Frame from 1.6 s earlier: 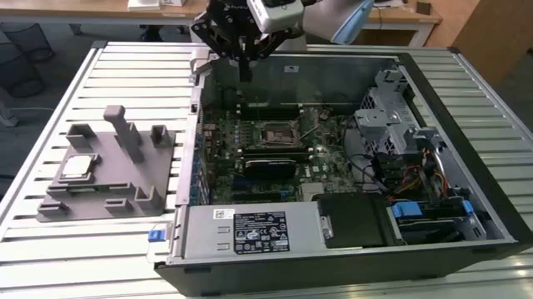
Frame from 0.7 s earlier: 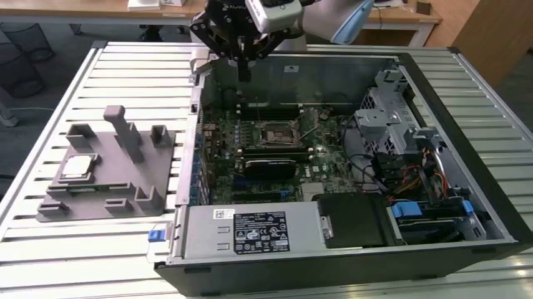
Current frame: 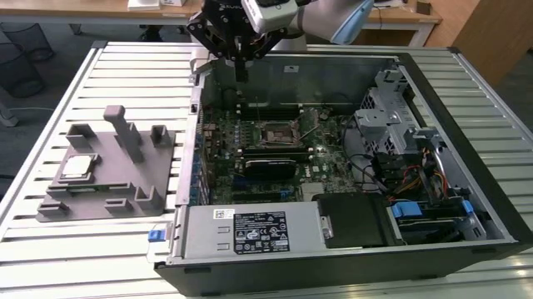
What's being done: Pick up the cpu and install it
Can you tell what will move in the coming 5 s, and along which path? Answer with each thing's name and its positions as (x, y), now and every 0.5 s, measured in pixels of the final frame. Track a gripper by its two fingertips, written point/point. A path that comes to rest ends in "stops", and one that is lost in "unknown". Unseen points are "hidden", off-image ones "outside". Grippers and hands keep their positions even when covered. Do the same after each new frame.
gripper: (242, 85)/(242, 85) (240, 85)/(240, 85) (238, 85)/(238, 85) (236, 85)/(236, 85) (234, 85)/(234, 85) (232, 85)/(232, 85) (230, 85)/(229, 85) (226, 85)/(226, 85) (222, 85)/(222, 85) (217, 86)/(217, 86) (213, 86)/(212, 86)

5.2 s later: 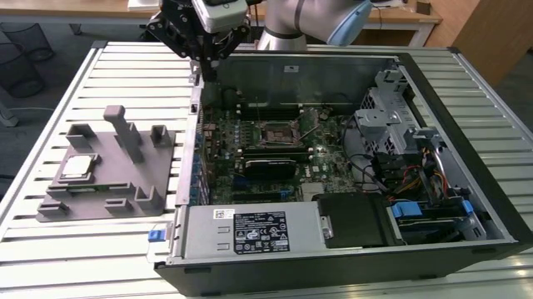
gripper: (211, 86)/(210, 86) (206, 86)/(206, 86) (199, 86)/(199, 86) (191, 86)/(191, 86) (181, 86)/(181, 86) (171, 86)/(171, 86) (162, 86)/(162, 86) (153, 86)/(153, 86) (145, 86)/(144, 86) (136, 86)/(136, 86) (128, 86)/(128, 86)

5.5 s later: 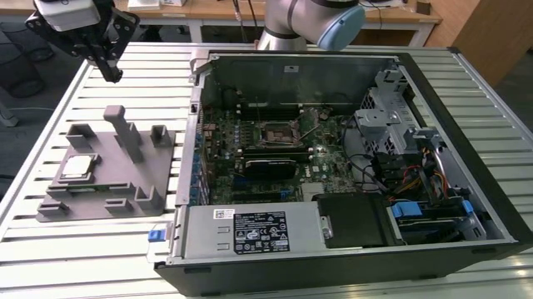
gripper: (120, 86)/(119, 86) (111, 86)/(111, 86) (103, 87)/(103, 86) (95, 87)/(95, 87) (87, 87)/(86, 87) (79, 87)/(78, 87) (70, 87)/(70, 87) (62, 87)/(62, 87) (54, 87)/(54, 87) (45, 87)/(45, 87) (36, 87)/(35, 87)

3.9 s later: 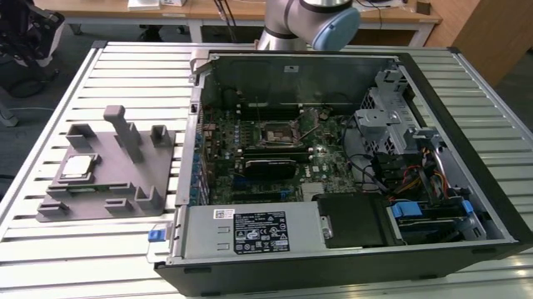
gripper: (56, 87)/(55, 87) (47, 87)/(46, 87) (38, 87)/(37, 87) (29, 87)/(29, 87) (25, 87)/(24, 87) (24, 88)/(23, 88) (24, 88)/(23, 88) (24, 90)/(24, 90) (26, 93)/(26, 93) (29, 96)/(29, 96) (31, 98)/(30, 98)

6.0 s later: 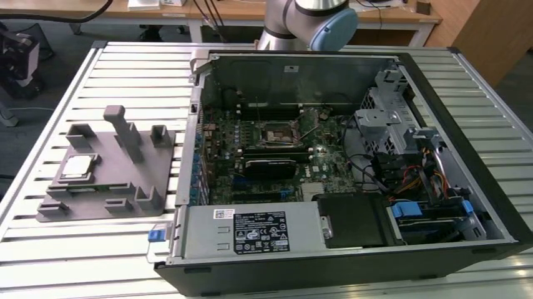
gripper: (38, 104)/(31, 104) (45, 106)/(27, 106) (52, 108)/(22, 107) (56, 111)/(22, 109) (58, 117)/(23, 116) (61, 121)/(26, 121) (63, 125)/(29, 126) (66, 129)/(32, 130) (70, 132)/(32, 133) (73, 136)/(36, 137) (74, 138)/(37, 139)

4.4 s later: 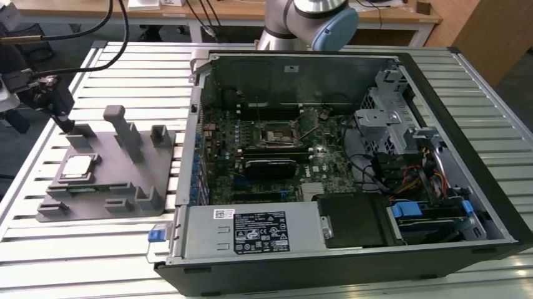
gripper: (72, 135)/(35, 136) (74, 137)/(37, 139) (75, 139)/(38, 140) (76, 140)/(40, 142) (77, 142)/(41, 143) (79, 144)/(43, 146) (82, 147)/(46, 149) (84, 150)/(49, 152) (86, 153)/(51, 155) (87, 155)/(53, 157) (89, 157)/(56, 159)

